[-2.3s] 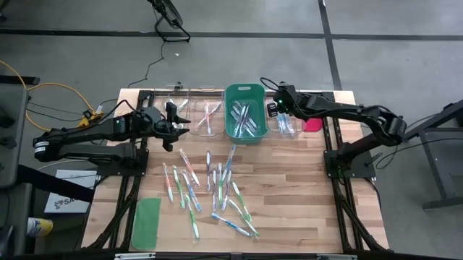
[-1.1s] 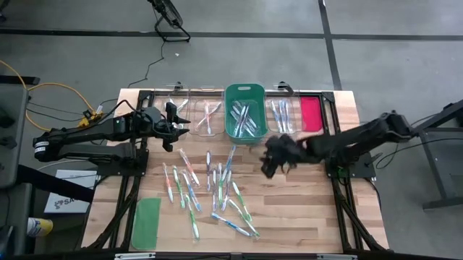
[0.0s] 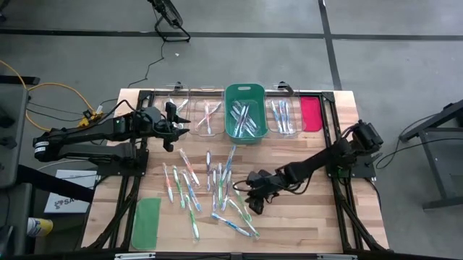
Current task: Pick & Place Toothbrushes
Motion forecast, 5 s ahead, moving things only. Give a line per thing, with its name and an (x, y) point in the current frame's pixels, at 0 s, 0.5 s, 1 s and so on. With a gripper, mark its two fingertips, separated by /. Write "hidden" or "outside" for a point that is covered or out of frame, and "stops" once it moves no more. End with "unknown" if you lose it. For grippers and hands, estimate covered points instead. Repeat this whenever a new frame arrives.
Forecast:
green wrapped toothbrush: (242, 201) (242, 201) (242, 201) (242, 201) (242, 201) (242, 201) (244, 197) (243, 185) (235, 173) (231, 167) (230, 165)
robot's left gripper: (190, 122)/(189, 129) (190, 122)/(189, 129) (190, 122)/(189, 129) (190, 122)/(189, 130) (190, 122)/(189, 130) (190, 122)/(189, 130) (190, 122)/(189, 130) (194, 127)/(193, 135) (212, 141)/(210, 148) (217, 146)/(214, 154) (217, 145)/(214, 152)
robot's right gripper: (245, 200)/(247, 195) (239, 196)/(242, 190) (235, 189)/(239, 184) (235, 185)/(240, 180) (235, 189)/(240, 184) (236, 188)/(238, 186) (237, 187)/(237, 187) (233, 176)/(233, 176) (226, 162)/(226, 162) (230, 160)/(230, 160) (237, 171)/(240, 163)

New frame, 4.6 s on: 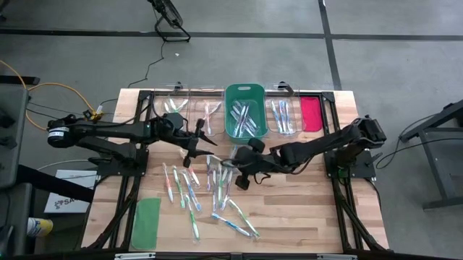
green wrapped toothbrush: (230, 165) (229, 165) (230, 163) (231, 161) (233, 159) (230, 160) (227, 162) (226, 163) (221, 159) (202, 140) (180, 117)
robot's left gripper: (217, 146)/(214, 153) (217, 145)/(214, 152) (216, 145)/(213, 153) (216, 145)/(213, 153) (216, 145)/(213, 152) (216, 147)/(214, 153) (218, 148)/(215, 151) (216, 150)/(216, 150) (215, 147)/(215, 147) (200, 128)/(200, 128) (163, 110)/(163, 110)
robot's right gripper: (233, 163)/(233, 163) (237, 173)/(240, 164) (239, 170)/(241, 164) (241, 169)/(241, 168) (244, 169)/(244, 168) (234, 167)/(235, 167) (228, 169)/(229, 168) (228, 169)/(230, 166) (237, 166)/(241, 158) (246, 161)/(250, 153) (247, 161)/(251, 153)

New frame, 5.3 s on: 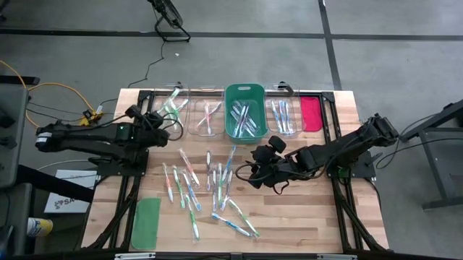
green wrapped toothbrush: (167, 103) (169, 105) (170, 108) (172, 110) stops
robot's left gripper: (155, 110)/(155, 110) (155, 112)/(155, 112) (155, 113)/(160, 116) (161, 110)/(169, 116) (175, 108)/(180, 115) (177, 110)/(181, 117) stops
robot's right gripper: (247, 161)/(251, 153) (247, 161)/(251, 153) (247, 161)/(251, 153) (247, 163)/(251, 155) (248, 187)/(252, 179) (242, 218)/(244, 211) (237, 215)/(241, 207) (229, 205)/(234, 200) (232, 211)/(237, 205) stops

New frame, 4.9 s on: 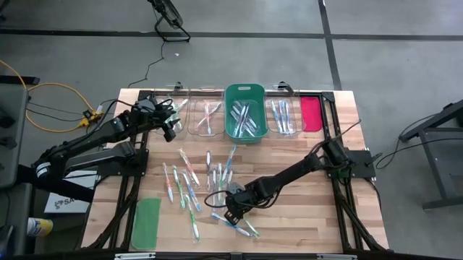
green wrapped toothbrush: (244, 218) (243, 218) (243, 218) (241, 202) (237, 186) (228, 172) (225, 169) (221, 165) (216, 162) (210, 167) (206, 166)
robot's left gripper: (176, 113)/(179, 119) (175, 113)/(179, 119) (175, 113)/(179, 120) (176, 114)/(180, 121) (186, 120)/(187, 127) (206, 138)/(205, 146) (211, 151)/(209, 159) (212, 153)/(210, 161) (212, 152)/(210, 161) (212, 152)/(211, 159) (200, 155)/(200, 157)
robot's right gripper: (233, 212)/(238, 206) (234, 210)/(236, 208) (234, 207)/(234, 207) (231, 200)/(231, 200) (225, 182)/(225, 181) (217, 170)/(217, 170) (217, 163)/(217, 163) (216, 158)/(216, 158) (212, 151)/(212, 151) (212, 150)/(212, 150) (228, 162)/(228, 162)

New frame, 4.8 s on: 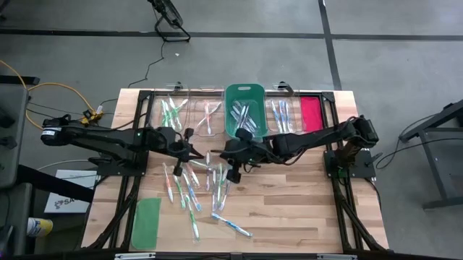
green wrapped toothbrush: (206, 166) (205, 165) (203, 164) (202, 163) (203, 160) (196, 149) (183, 126) (172, 114) (171, 114) stops
robot's left gripper: (204, 157)/(204, 157) (200, 153)/(196, 162) (198, 156)/(195, 164) (195, 160)/(195, 161) (195, 158)/(195, 158) (182, 133)/(182, 133) (167, 114)/(167, 114) (171, 110)/(171, 110) (175, 107)/(169, 112) (178, 117)/(176, 125) (182, 120)/(180, 128)
robot's right gripper: (220, 157)/(220, 156) (235, 166)/(235, 166) (236, 168)/(236, 168) (235, 168)/(236, 168) (236, 170)/(236, 170) (236, 169)/(236, 168) (236, 169)/(236, 168) (236, 169)/(236, 168) (238, 169)/(238, 168) (247, 174)/(247, 174) (245, 196)/(246, 193)

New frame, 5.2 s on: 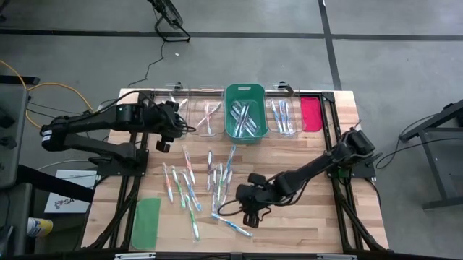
blue wrapped toothbrush: (228, 164) (228, 164) (228, 164) (228, 164) (228, 164) (228, 164) (228, 164) (231, 166) (238, 168) (269, 145) (281, 125)
purple wrapped toothbrush: (226, 191) (226, 191) (226, 191) (226, 191) (226, 191) (227, 191) (231, 192) (243, 192) (247, 193) stops
robot's right gripper: (240, 207)/(241, 200) (229, 170)/(234, 164) (224, 163)/(231, 161) (225, 156)/(232, 155) (227, 158)/(234, 156) (227, 160)/(234, 158) (230, 161)/(236, 159) (233, 163)/(234, 163) (233, 164)/(233, 164) (270, 129)/(270, 129) (287, 101)/(287, 101)

